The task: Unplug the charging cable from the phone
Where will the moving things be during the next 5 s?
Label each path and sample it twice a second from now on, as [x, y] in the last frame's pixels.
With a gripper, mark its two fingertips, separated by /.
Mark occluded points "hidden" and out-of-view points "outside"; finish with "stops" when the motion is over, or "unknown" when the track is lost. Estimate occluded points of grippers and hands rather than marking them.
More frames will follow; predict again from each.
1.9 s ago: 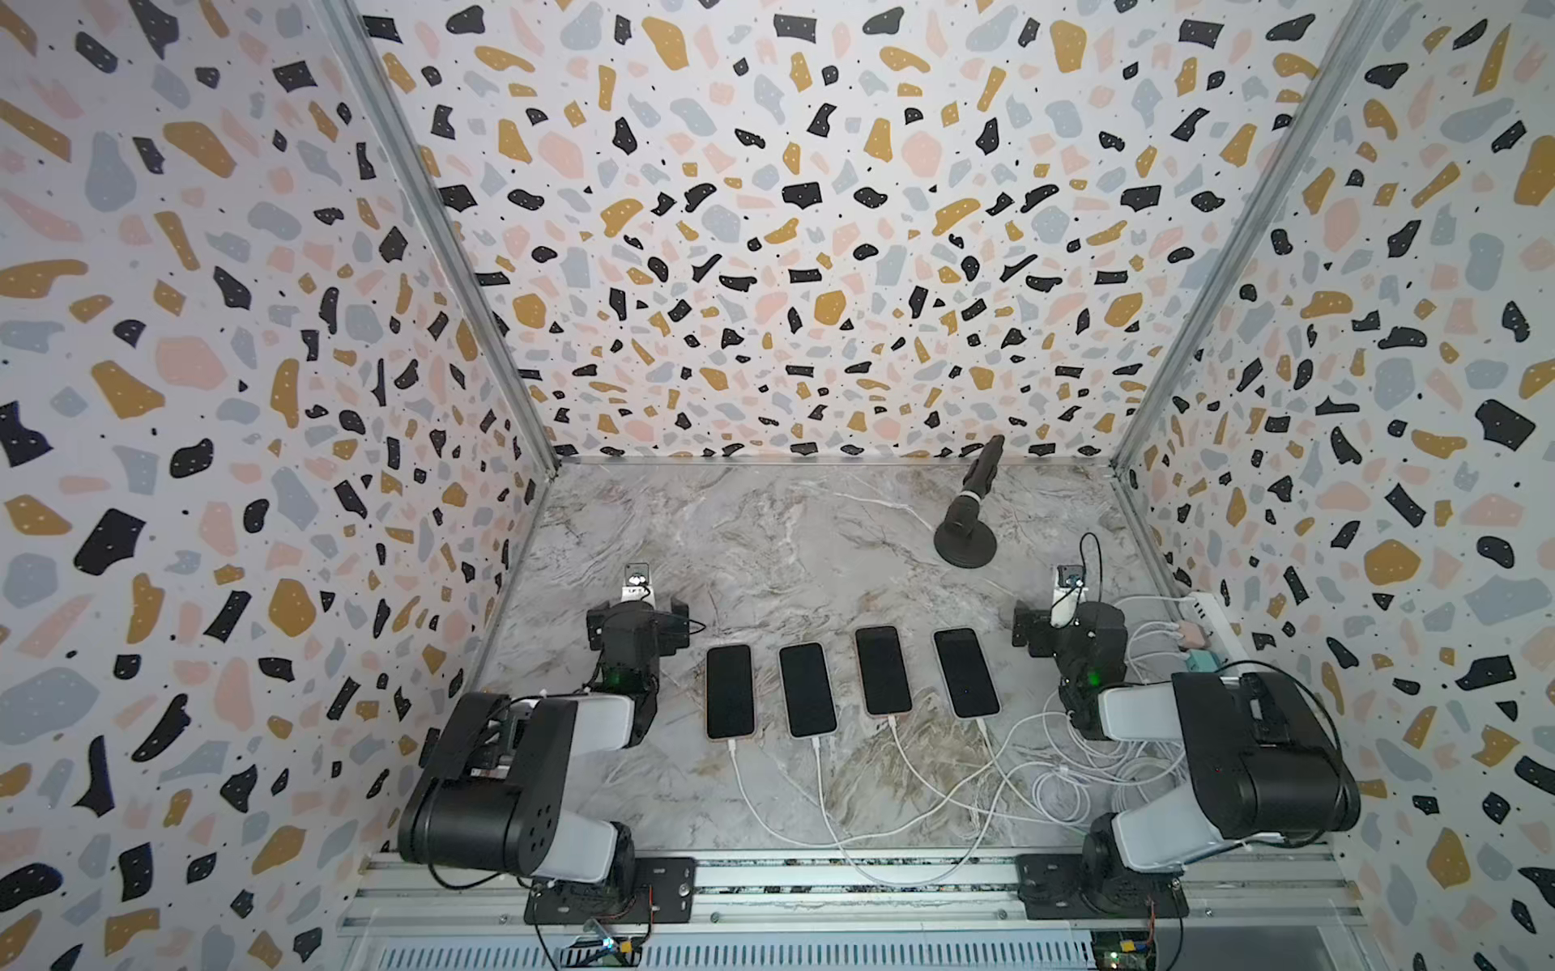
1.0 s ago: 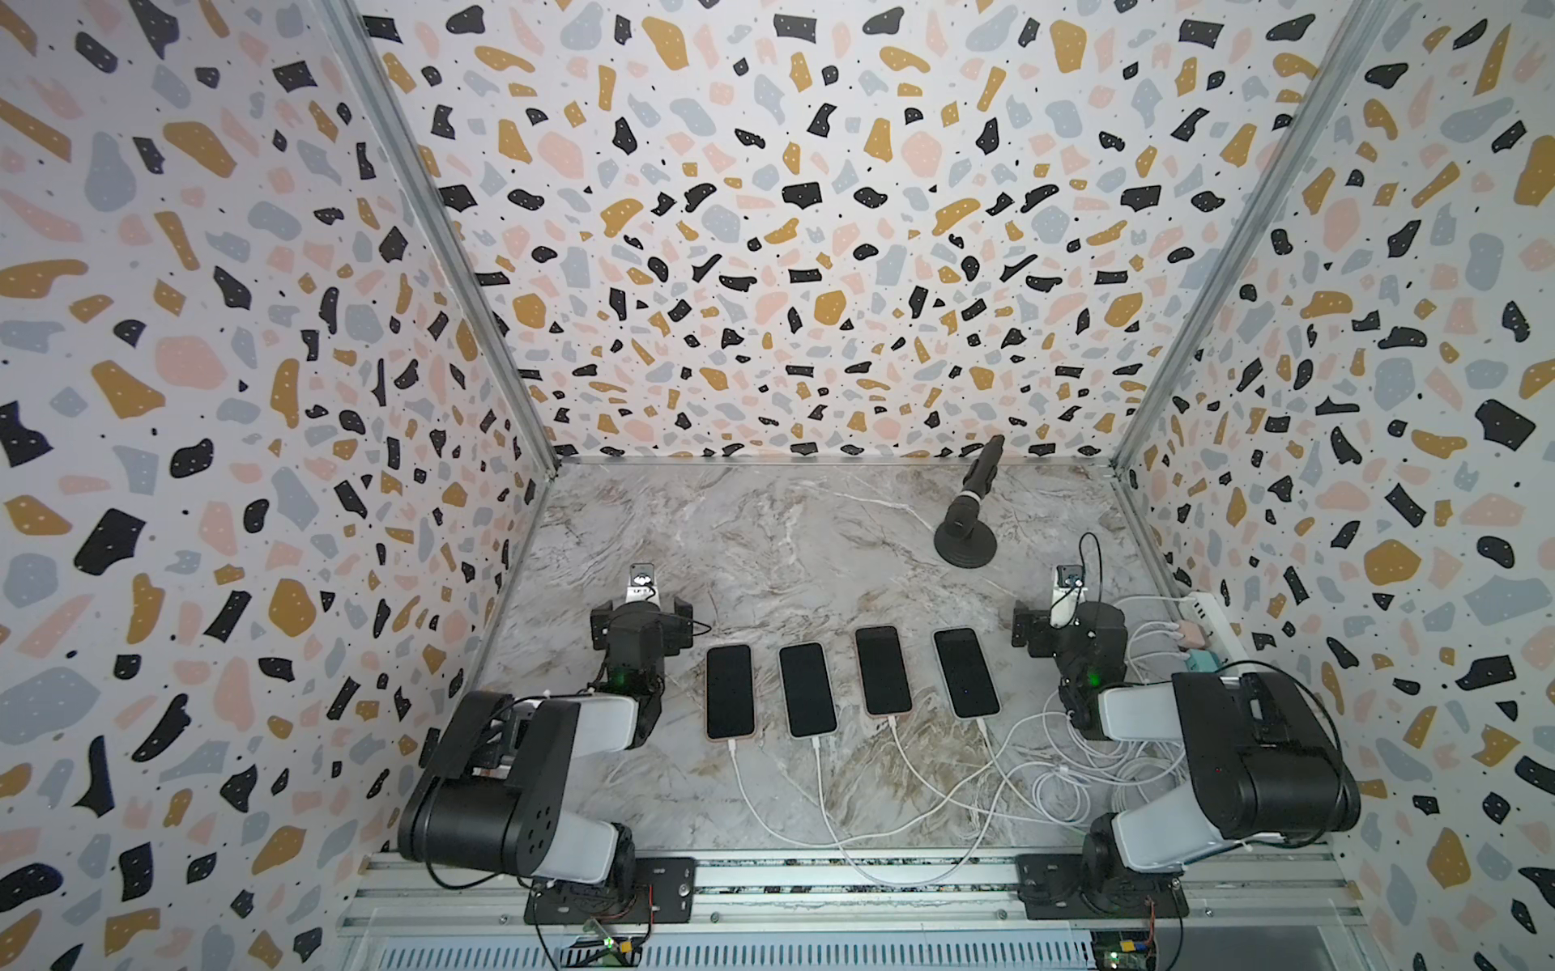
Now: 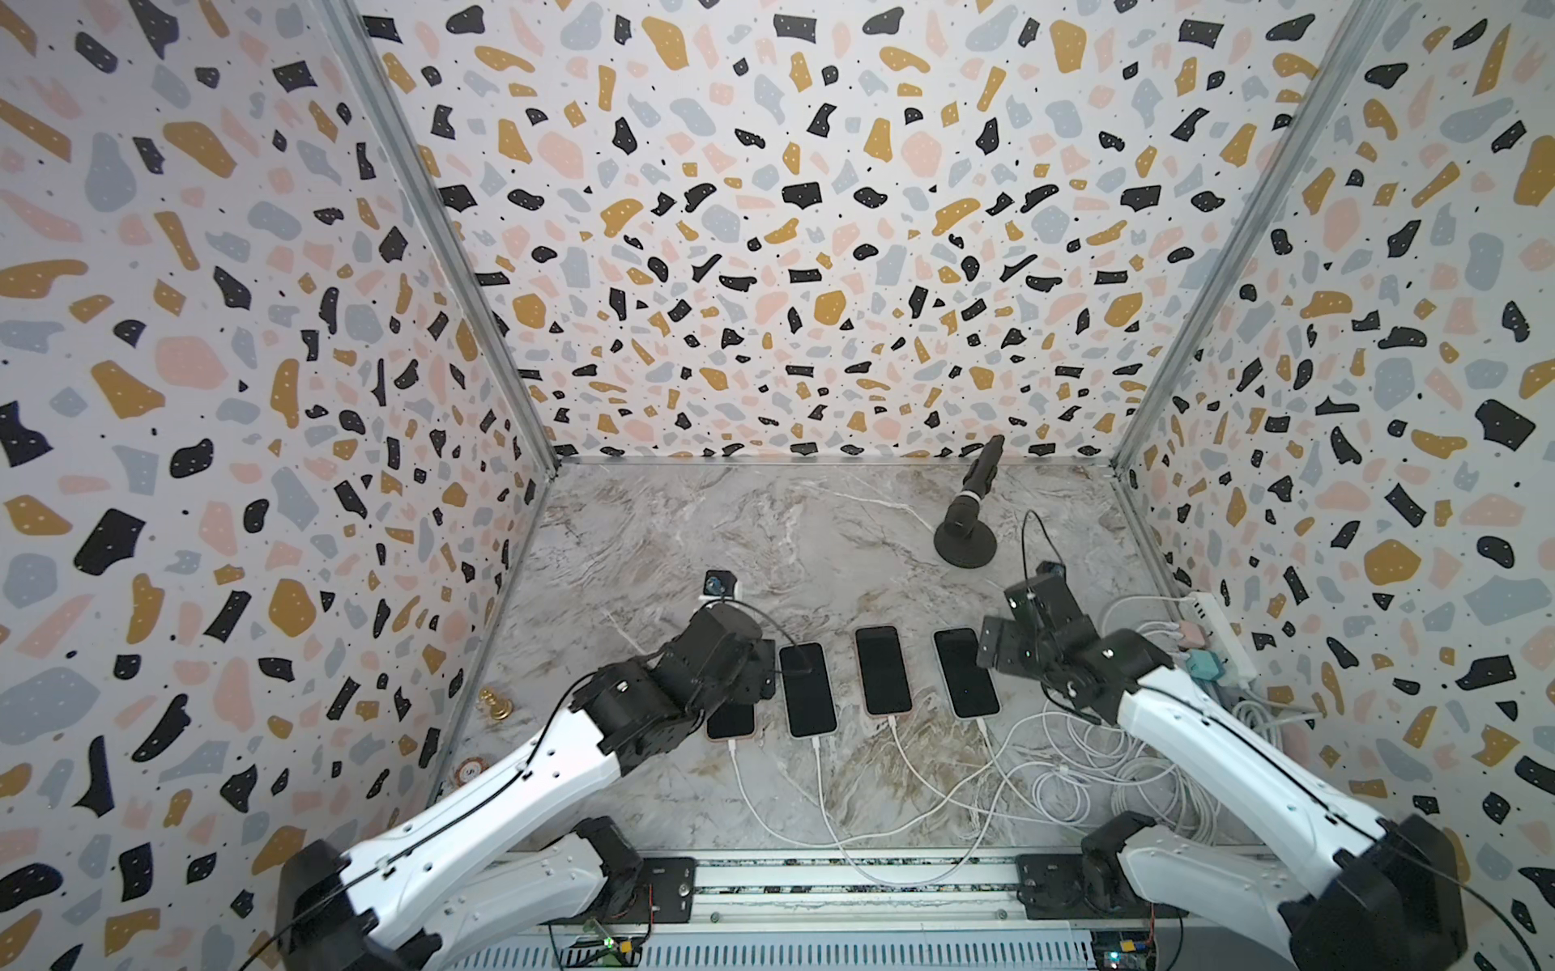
robot's left gripper: [714, 646]/[770, 649] [691, 696]/[751, 693] [700, 697]/[763, 693] [710, 702]/[773, 700] [719, 704]/[781, 703] [736, 707]/[797, 710] [850, 738]/[901, 764] [953, 774]/[989, 800] [990, 775]/[1021, 794] [998, 767]/[1020, 779] [1007, 772]/[1011, 774]
robot's right gripper: [987, 637]/[1054, 650] [952, 683]/[1014, 683] [938, 689]/[997, 687] [939, 686]/[998, 685] [942, 686]/[995, 686] [949, 687]/[996, 688] [957, 672]/[1004, 675] stops

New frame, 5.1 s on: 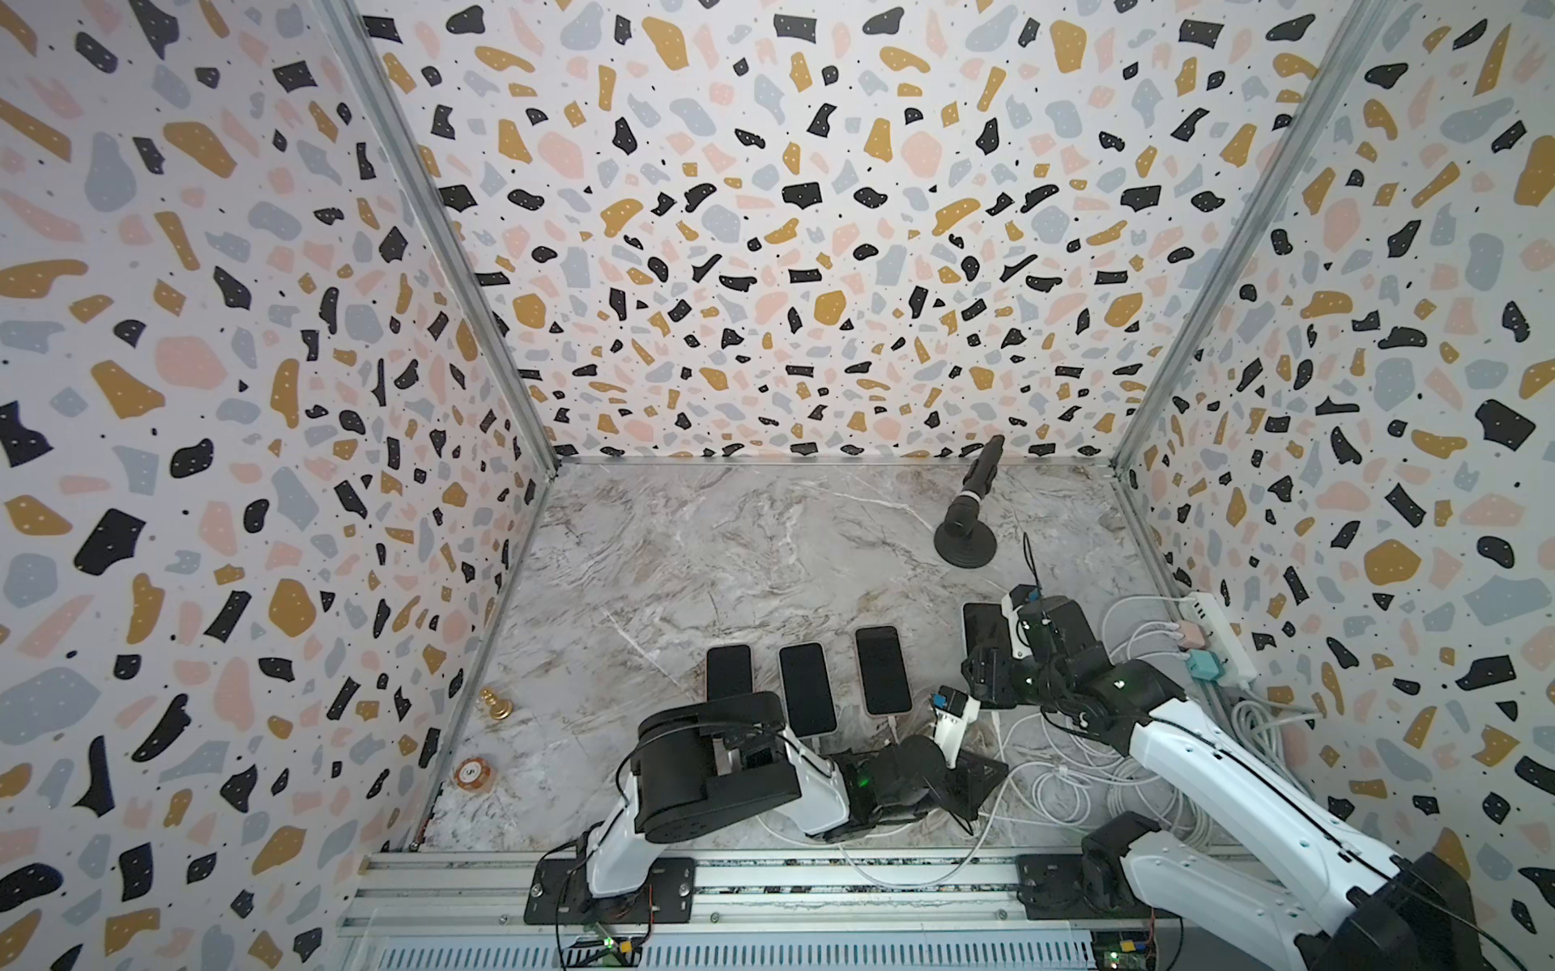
robot's left gripper: [1007, 773]/[1010, 775] [994, 768]/[1021, 782] [1004, 771]/[1014, 776] [1007, 776]/[1008, 776] [1011, 780]/[1012, 780] [924, 739]/[977, 780] [763, 693]/[823, 725] [741, 710]/[806, 736] [729, 723]/[794, 737] stops
robot's right gripper: [963, 669]/[1008, 672] [962, 669]/[1008, 672] [961, 670]/[1006, 671] [962, 668]/[1008, 670] [963, 630]/[1010, 632] [973, 657]/[1022, 662] [962, 677]/[1008, 681] [947, 683]/[1008, 686] [905, 669]/[966, 659] [860, 678]/[919, 667] [856, 684]/[913, 672]

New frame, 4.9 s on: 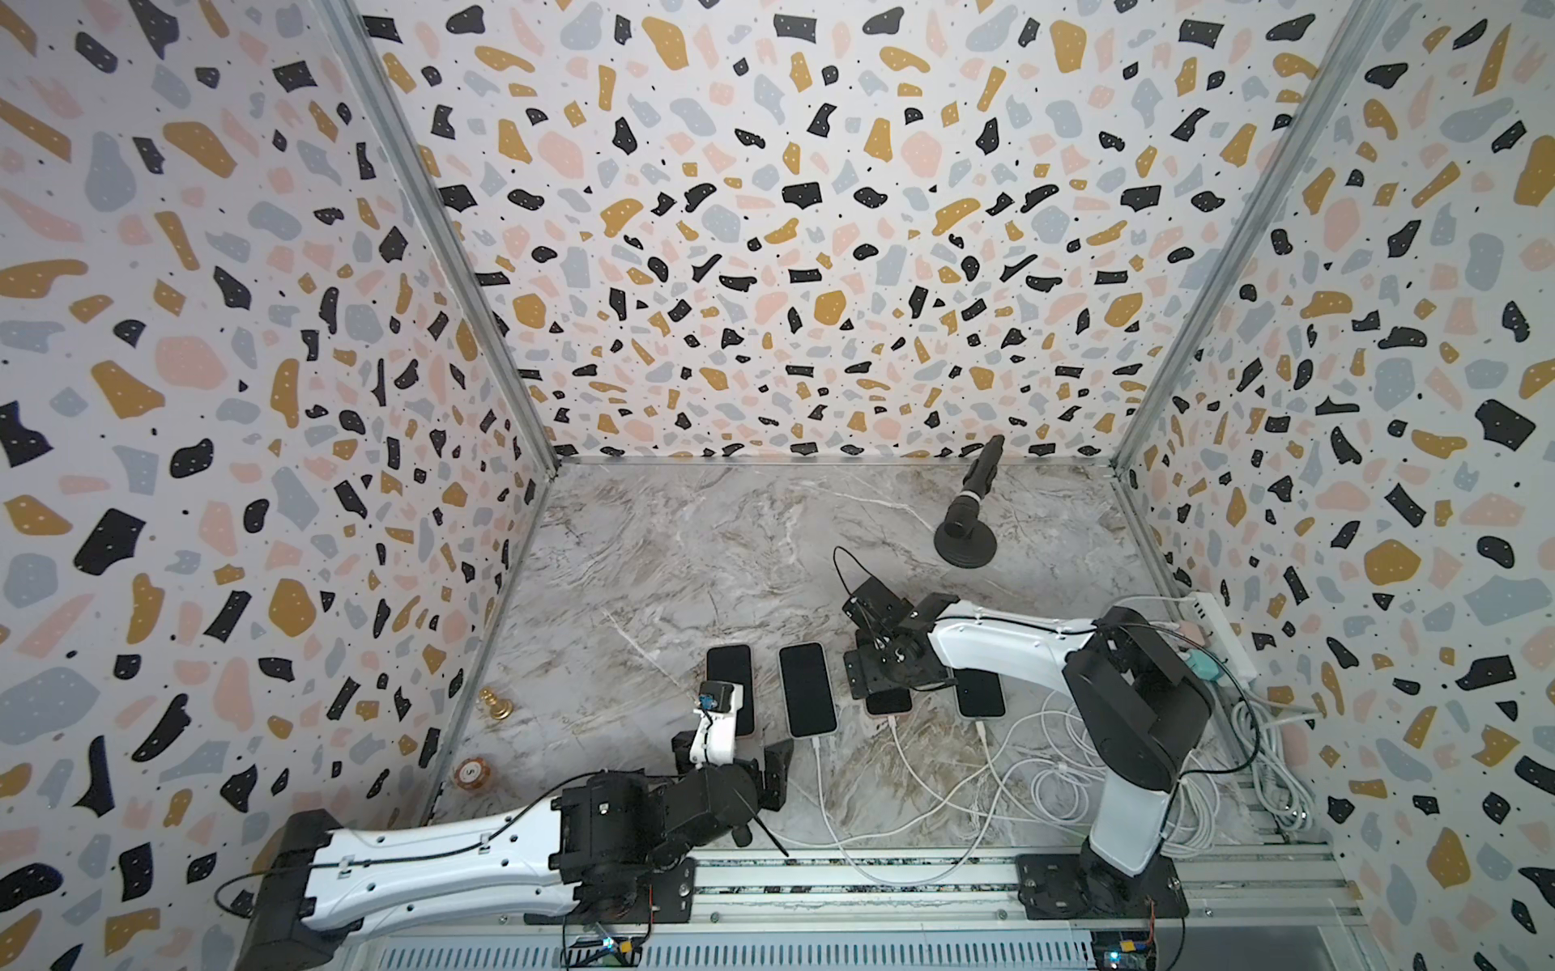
robot's left gripper: [727, 733]/[791, 745] [735, 739]/[799, 751] [746, 744]/[808, 756] [793, 744]/[850, 764] [871, 762]/[915, 793] [904, 759]/[940, 785] [915, 762]/[936, 778] [919, 762]/[932, 771] stops

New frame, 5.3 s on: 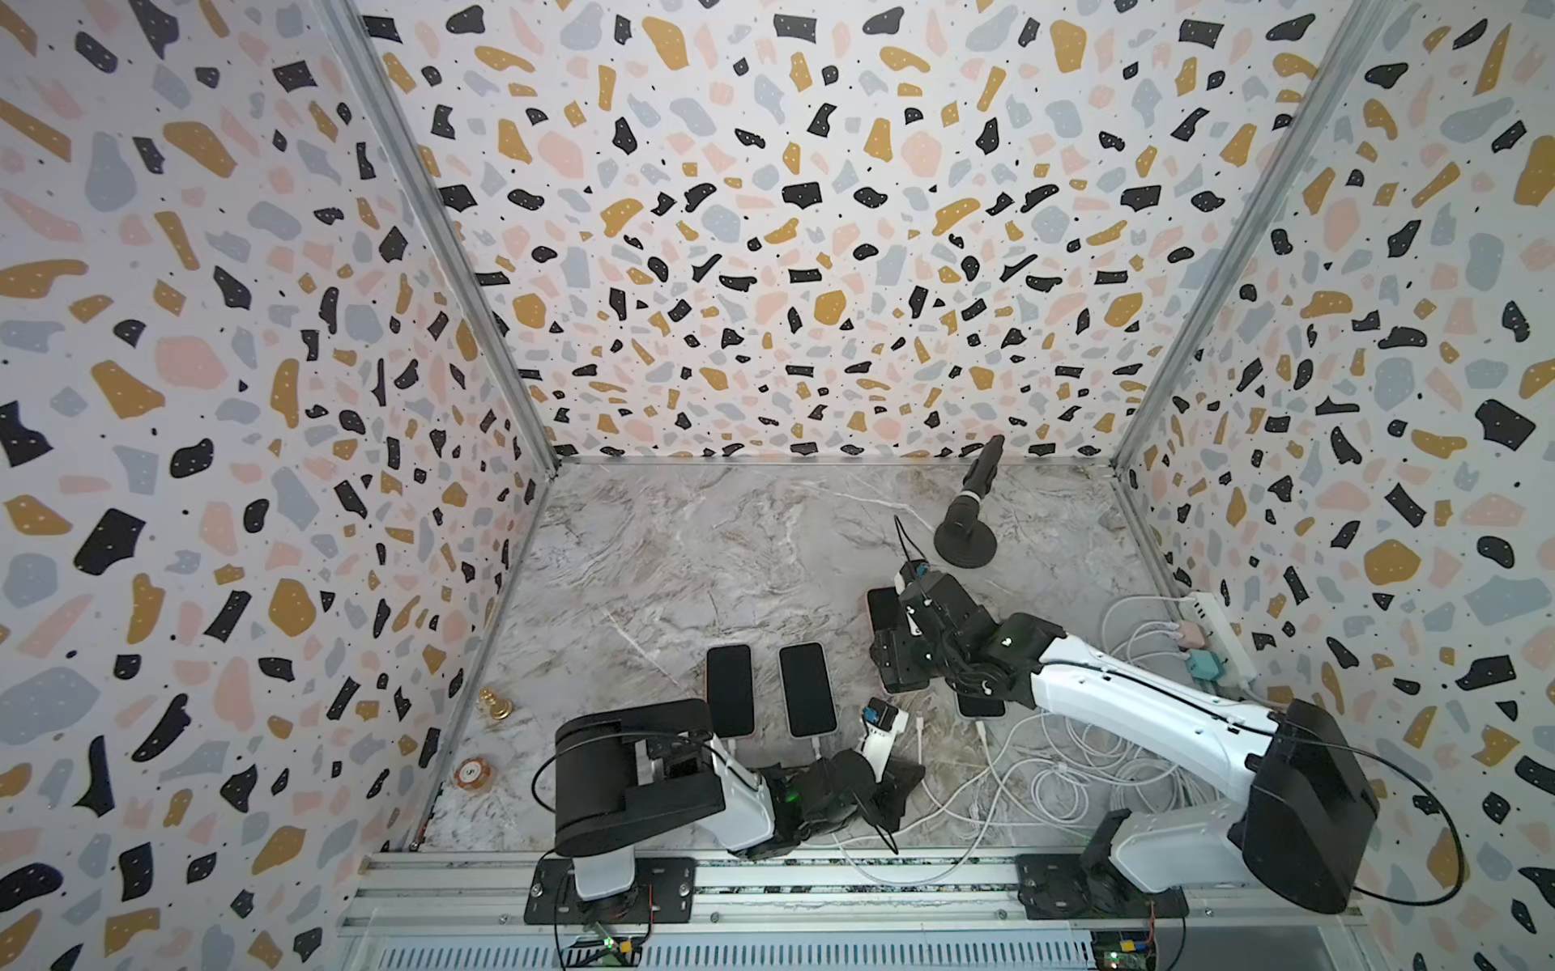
black smartphone: [897, 638] [907, 644] [916, 660] [909, 672] [902, 675] stops
robot's left gripper: [922, 771]/[923, 772] [872, 722]/[924, 759] [729, 704]/[793, 725] [709, 708]/[776, 725] [700, 713]/[769, 726] [691, 711]/[761, 716] [739, 676]/[807, 681] [779, 667]/[844, 675] [787, 676]/[851, 680] [777, 684]/[838, 683] [778, 692]/[835, 691]
robot's right gripper: [873, 651]/[919, 643] [884, 652]/[932, 643] [896, 673]/[943, 659] [889, 686]/[934, 673] [870, 690]/[923, 681] [877, 671]/[939, 661] [947, 670]/[1016, 665] [946, 690]/[1013, 684] [943, 695]/[1009, 689] [933, 701]/[997, 694] [930, 705]/[993, 699]

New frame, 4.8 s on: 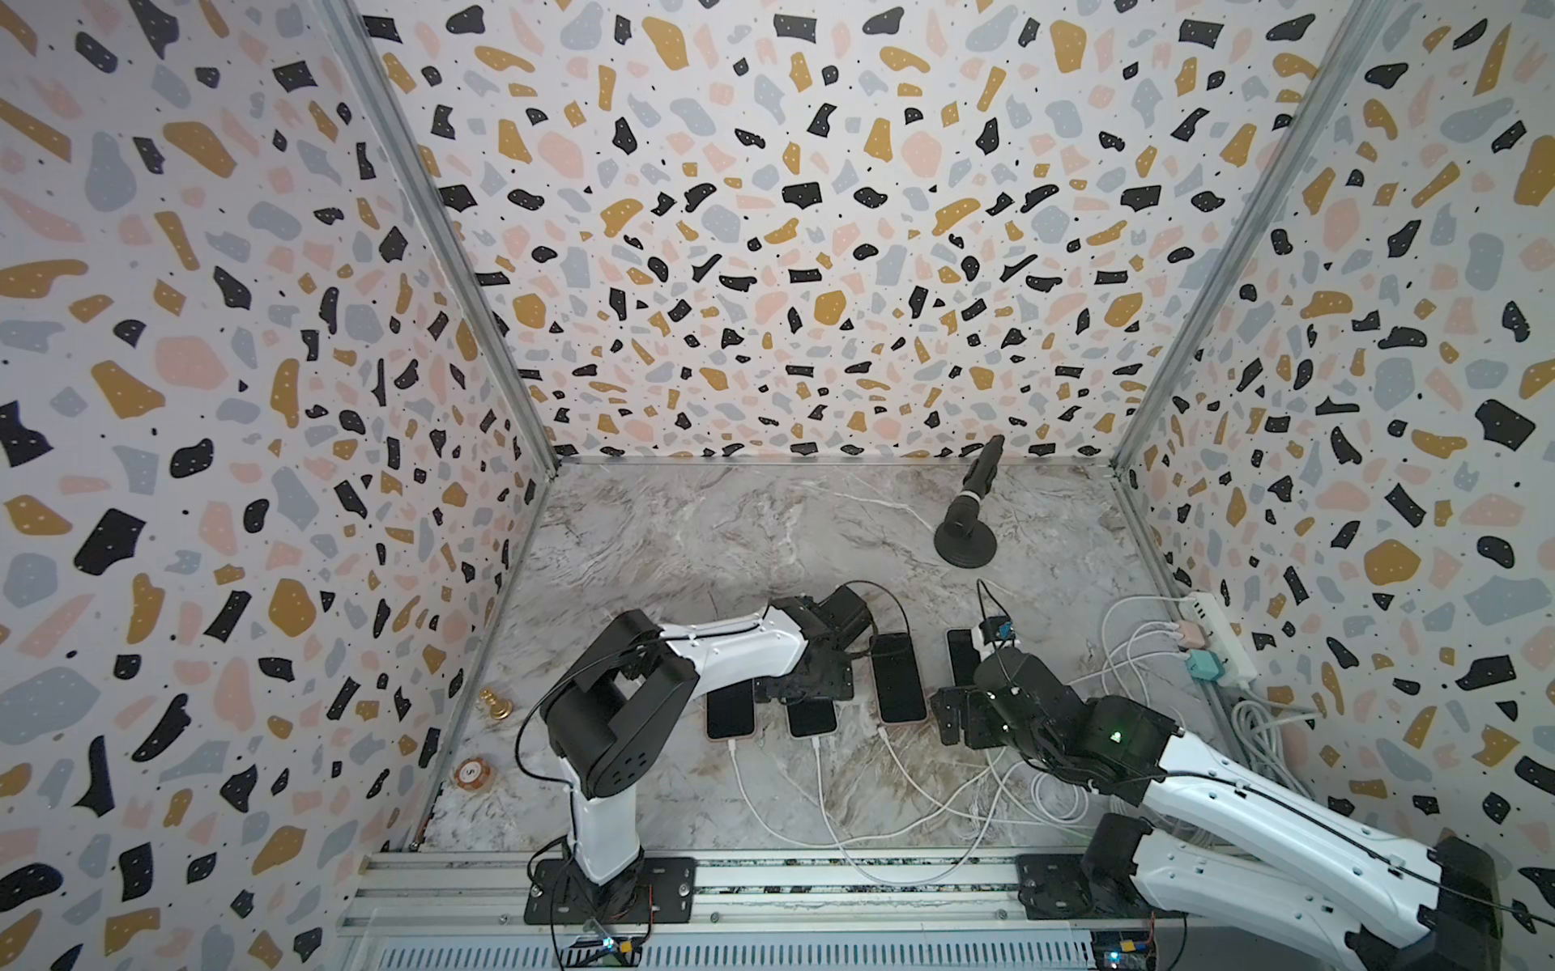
black smartphone: [807, 689] [804, 689] [816, 685] [828, 664] [829, 658] stops
robot's left gripper: [775, 690]/[835, 690] [784, 692]/[831, 691] [795, 685]/[842, 684] [807, 663]/[854, 660] [806, 657]/[853, 653] stops
robot's right gripper: [932, 703]/[995, 696] [928, 713]/[989, 705] [918, 727]/[976, 716] [880, 757]/[927, 731] [855, 755]/[902, 720] [836, 761]/[868, 735] [828, 756]/[856, 738] [830, 749]/[856, 736] [831, 751]/[850, 741] stops

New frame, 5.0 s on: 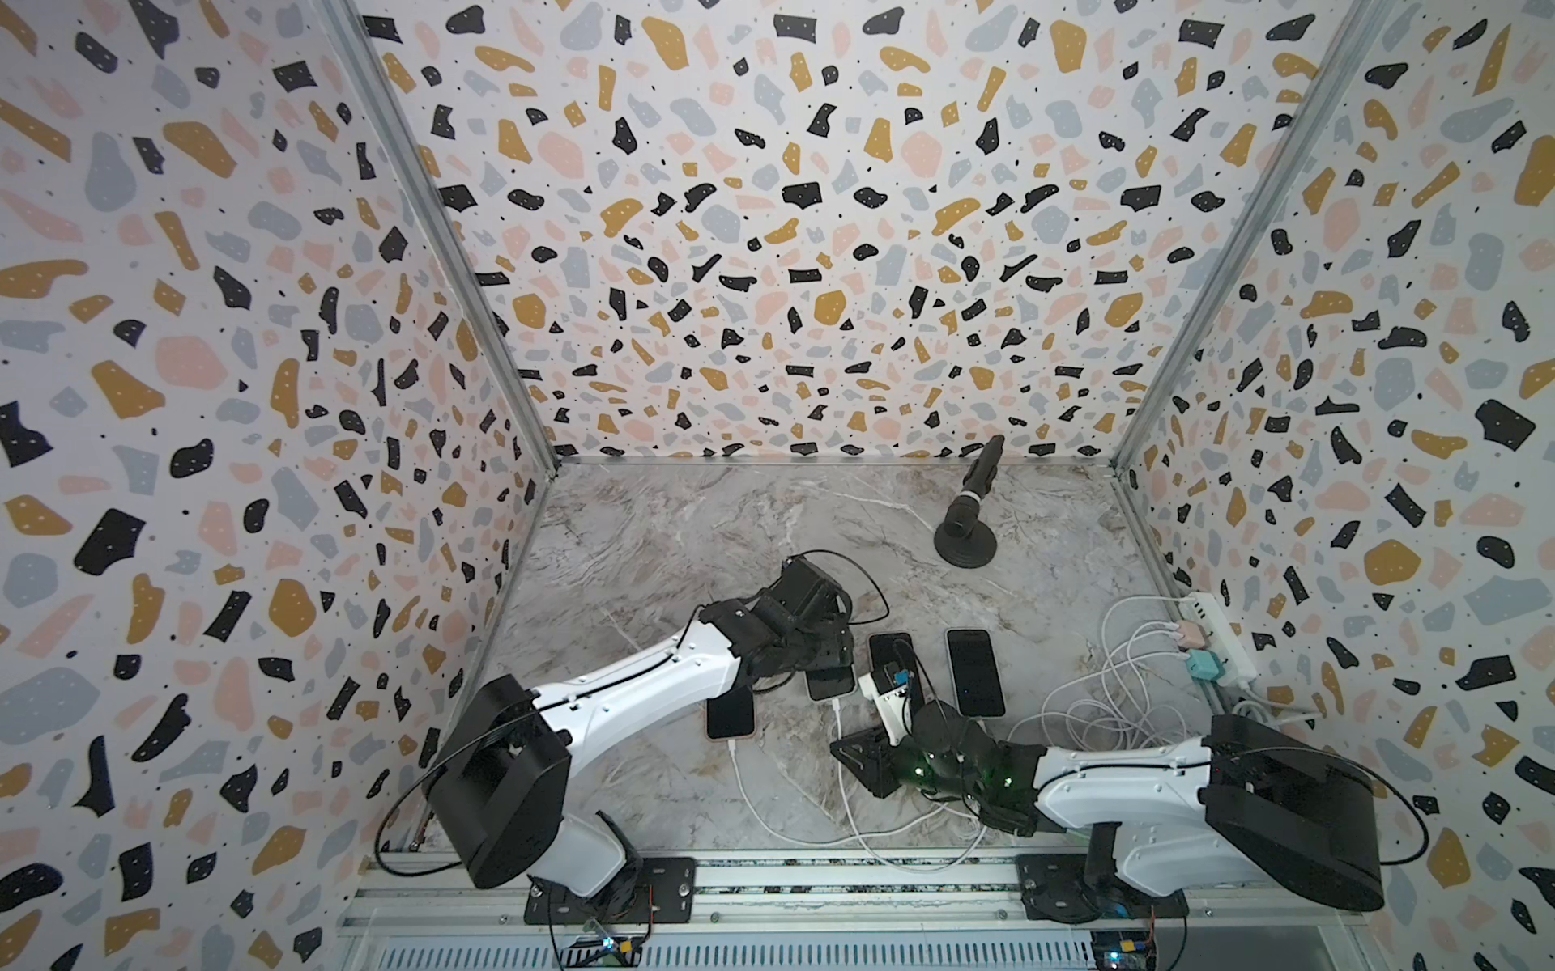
black smartphone: [826, 648] [826, 646] [825, 645] [824, 643] [819, 636] [812, 631] [809, 636] [805, 652] [803, 659] [805, 668] [806, 676]
robot's left gripper: [803, 647]/[850, 642] [802, 646]/[849, 640] [802, 644]/[849, 638] [799, 643]/[847, 638] [793, 636]/[840, 631] [787, 632]/[834, 626] [781, 638]/[828, 631] [781, 651]/[827, 648] [779, 669]/[824, 671] [777, 663]/[838, 667] [706, 616]/[776, 617]
robot's right gripper: [831, 747]/[840, 743] [834, 749]/[840, 746] [836, 749]/[839, 747] [834, 748]/[837, 747] [833, 754]/[836, 753] [834, 763]/[840, 760] [833, 748]/[866, 731] [897, 709]/[943, 698] [903, 713]/[949, 703] [896, 719]/[954, 706] [913, 697]/[980, 688]

